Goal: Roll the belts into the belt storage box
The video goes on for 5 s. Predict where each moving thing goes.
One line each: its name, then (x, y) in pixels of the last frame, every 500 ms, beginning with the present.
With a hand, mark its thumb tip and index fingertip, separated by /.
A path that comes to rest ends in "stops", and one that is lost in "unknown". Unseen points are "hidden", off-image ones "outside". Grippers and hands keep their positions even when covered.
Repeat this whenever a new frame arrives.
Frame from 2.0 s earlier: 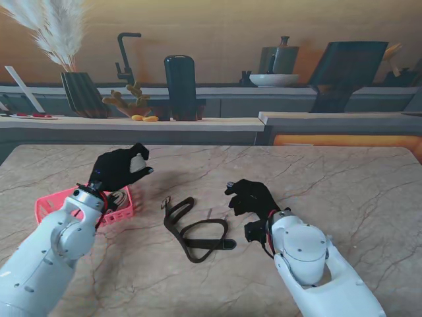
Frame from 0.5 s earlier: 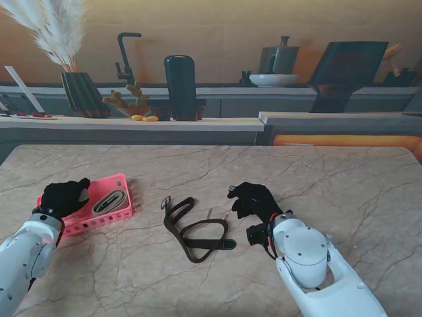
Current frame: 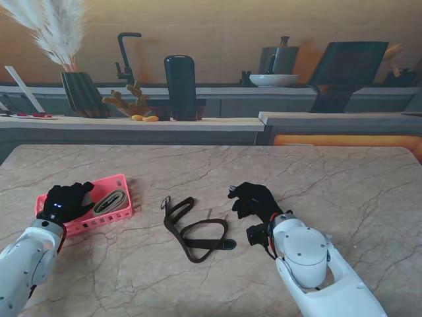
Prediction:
dark brown belt: (196, 232) (196, 232) (196, 232) (196, 232) (196, 232) (196, 232) (196, 232) (198, 228) (206, 226) (209, 218) (213, 213)
left robot hand: (94, 204)/(92, 187) (94, 205)/(92, 188) (96, 204)/(94, 186) (113, 197)/(107, 176) (150, 195)/(148, 175) (161, 228)/(168, 199) (169, 228)/(183, 198) (173, 223)/(185, 200) (184, 219)/(190, 202) (187, 202)/(191, 191) (192, 192)/(195, 184)
right robot hand: (230, 188)/(229, 197) (231, 188)/(229, 197) (231, 188)/(229, 197) (230, 188)/(229, 195) (224, 196)/(227, 192) (220, 205)/(220, 201) (220, 205)/(221, 201) (222, 205)/(222, 201) (223, 204)/(222, 200) (224, 205)/(223, 200) (224, 204)/(219, 195)

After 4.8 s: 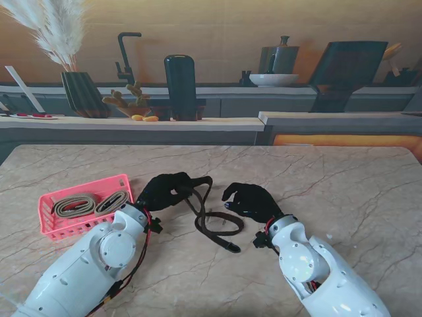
dark brown belt: (210, 213) (216, 212) (216, 212) (216, 212) (217, 211) (214, 218) (212, 222) (211, 216) (210, 212) (208, 213) (206, 215)
left robot hand: (189, 192)/(192, 185) (196, 192)/(200, 184) (198, 190)/(202, 183) (200, 189)/(204, 182) (200, 190)/(204, 182) (195, 189)/(201, 182) (191, 189)/(197, 182) (198, 191)/(198, 177) (209, 190)/(203, 170) (216, 193)/(203, 169) (217, 199)/(201, 172)
right robot hand: (226, 205)/(223, 199) (222, 203)/(214, 190) (220, 206)/(211, 190) (218, 209)/(208, 190) (223, 205)/(215, 191) (232, 202)/(227, 192) (235, 194)/(234, 186) (227, 179)/(229, 173) (216, 175)/(219, 168) (207, 176)/(211, 168) (202, 183)/(204, 169)

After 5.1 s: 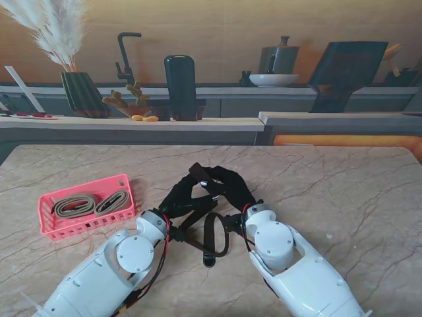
dark brown belt: (205, 215) (200, 215) (199, 216) (198, 218) (198, 221) (198, 219) (199, 221) (200, 222) (201, 221) (202, 216) (203, 210)
left robot hand: (218, 197)/(201, 172) (212, 192)/(201, 173) (209, 192)/(203, 173) (207, 194)/(206, 175) (209, 199)/(208, 178) (215, 193)/(212, 178) (218, 195)/(215, 182) (220, 199)/(216, 184) (220, 202)/(215, 182) (213, 199)/(212, 182) (210, 195)/(213, 184)
right robot hand: (201, 183)/(204, 169) (196, 185)/(200, 169) (197, 186)/(202, 171) (199, 190)/(204, 174) (204, 197)/(209, 177) (215, 189)/(217, 172) (214, 188)/(213, 167) (212, 186)/(211, 166) (213, 180)/(215, 168) (221, 166)/(225, 156) (227, 152)/(232, 143)

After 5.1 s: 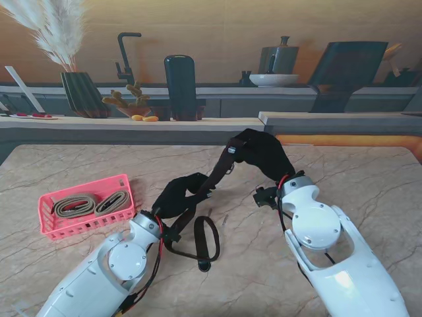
dark brown belt: (204, 209) (203, 209) (202, 210) (199, 213) (196, 214) (195, 216) (194, 218) (193, 220) (192, 223) (189, 221) (189, 220)
left robot hand: (210, 194)/(214, 184) (212, 203)/(213, 192) (211, 206)/(212, 198) (209, 203)/(211, 194) (208, 201)/(209, 190) (205, 200)/(201, 174) (206, 199)/(201, 159) (209, 197)/(206, 163) (211, 195)/(213, 174) (207, 185)/(208, 175) (209, 186)/(204, 178)
right robot hand: (229, 150)/(233, 141) (227, 148)/(232, 140) (226, 149)/(230, 140) (218, 156)/(224, 147) (209, 161)/(216, 154) (202, 166)/(209, 162) (199, 170)/(206, 169) (198, 175)/(202, 177) (197, 181)/(198, 188) (208, 193)/(208, 202) (217, 192)/(217, 190)

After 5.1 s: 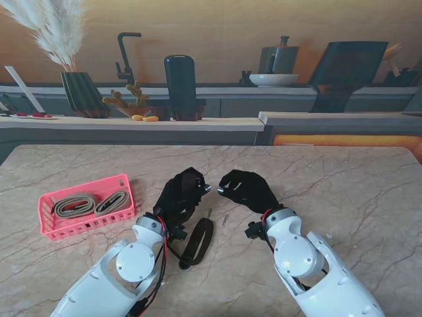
dark brown belt: (189, 220) (192, 222) (192, 221) (193, 221) (194, 220) (198, 214) (203, 210) (205, 213) (202, 217) (198, 223) (195, 223)
left robot hand: (210, 188)/(203, 179) (207, 195)/(209, 181) (207, 193)/(207, 179) (206, 192)/(206, 177) (208, 194)/(207, 178) (211, 197)/(210, 180) (210, 195)/(211, 183) (210, 194)/(210, 181) (206, 195)/(210, 173) (206, 195)/(211, 164) (214, 197)/(214, 164)
right robot hand: (219, 190)/(220, 184) (203, 198)/(204, 169) (198, 194)/(199, 172) (196, 194)/(197, 174) (200, 187)/(202, 173) (215, 177)/(215, 166) (229, 169)/(229, 157) (230, 167)/(231, 156) (226, 177)/(228, 167) (217, 177)/(220, 173) (207, 177)/(209, 177)

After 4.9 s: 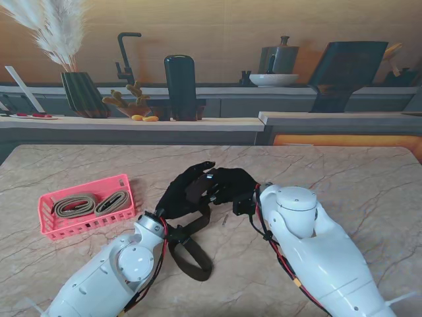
dark brown belt: (195, 223) (194, 223) (187, 226) (185, 225) (185, 223) (186, 223) (186, 223) (183, 221) (188, 214) (188, 206) (187, 203)
left robot hand: (214, 197)/(214, 164) (213, 193)/(213, 165) (213, 193)/(214, 173) (210, 186)/(210, 172) (212, 187)/(210, 178) (212, 190)/(211, 182) (206, 194)/(207, 183) (202, 196)/(201, 182) (213, 198)/(207, 178) (214, 195)/(206, 173) (212, 193)/(202, 172)
right robot hand: (208, 176)/(210, 176) (202, 180)/(204, 183) (201, 183)/(204, 189) (218, 188)/(221, 193) (223, 192)/(222, 182) (207, 196)/(208, 175) (195, 196)/(199, 173) (189, 193)/(195, 173) (198, 184)/(203, 169) (196, 176)/(202, 163) (192, 176)/(198, 162)

